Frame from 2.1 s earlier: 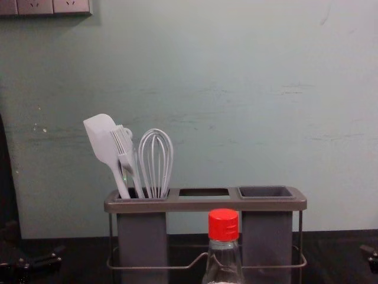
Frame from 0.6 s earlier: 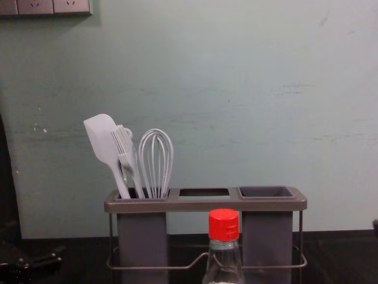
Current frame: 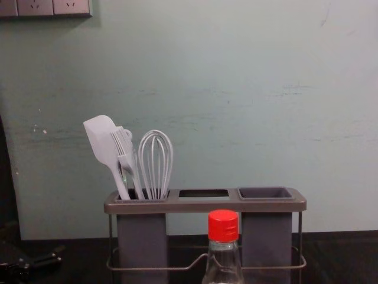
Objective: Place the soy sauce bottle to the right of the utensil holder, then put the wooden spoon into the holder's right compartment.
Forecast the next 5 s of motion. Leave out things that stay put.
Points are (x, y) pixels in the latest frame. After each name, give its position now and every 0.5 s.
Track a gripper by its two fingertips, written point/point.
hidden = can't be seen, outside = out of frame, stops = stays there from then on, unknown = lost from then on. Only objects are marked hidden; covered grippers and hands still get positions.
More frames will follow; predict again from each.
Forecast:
soy sauce bottle with red cap: (224, 283) (224, 283) (224, 283) (224, 283) (224, 283) (224, 283) (226, 264) (230, 215) (252, 172) (302, 135) (365, 146)
right gripper: outside (296, 256)/(323, 224) (230, 253)/(260, 221) (202, 243)/(235, 215) (195, 236)/(227, 213) (200, 231)/(223, 215) (206, 206)/(223, 195) (211, 147)/(229, 140) (235, 96)/(254, 92) (288, 54)/(307, 54) (361, 67)/(366, 66)

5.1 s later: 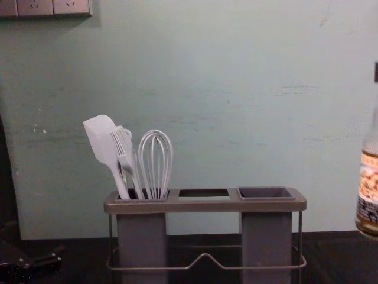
soy sauce bottle with red cap: (377, 150) (366, 195) (351, 231) (338, 243) (333, 244) (332, 246) (331, 248) (328, 248) stops
right gripper: (376, 72)/(377, 71) outside (342, 172)/(361, 165) (329, 188)/(348, 180) (324, 191)/(343, 182) (322, 193)/(342, 185) (321, 196)/(340, 187) (317, 199)/(342, 186) (313, 201)/(344, 184) (321, 187)/(353, 169) (340, 167)/(372, 146)

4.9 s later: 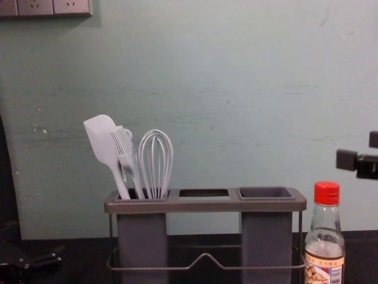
right gripper: (338, 159)/(370, 139) (347, 197)/(377, 173) outside outside outside outside outside outside outside outside (266, 258)/(279, 257)

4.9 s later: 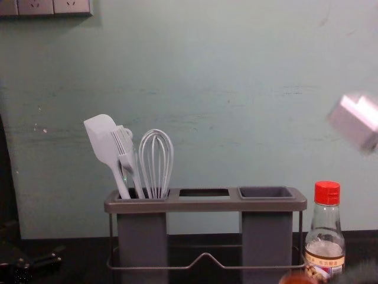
wooden spoon: (328, 283) (308, 213) (289, 143) (272, 93) (257, 86) (250, 103) (249, 122) (250, 142) (252, 161) (255, 180) (255, 187)
right gripper: (270, 283)/(283, 283) (249, 156)/(263, 150) (239, 76)/(253, 75) (231, 32)/(244, 33) (221, 30)/(233, 31) (215, 53)/(226, 52) (213, 73)/(225, 71) (213, 94)/(225, 92) (214, 117)/(225, 114) (216, 139)/(226, 135) (218, 148)/(228, 144)

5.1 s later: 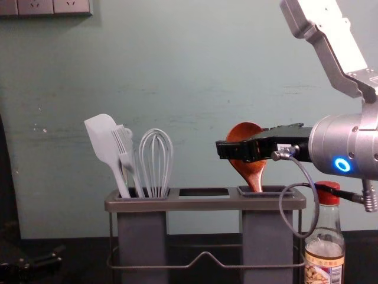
wooden spoon: (255, 188) (254, 194) (253, 195) stops
right gripper: (218, 150)/(228, 146) (215, 151)/(236, 140) (219, 133)/(232, 124) (225, 109)/(226, 105) (252, 99)/(245, 96) (290, 126)/(317, 113) (304, 173)/(353, 151) (305, 219)/(353, 194) (306, 265)/(353, 238) (306, 283)/(353, 256) (306, 283)/(353, 256)

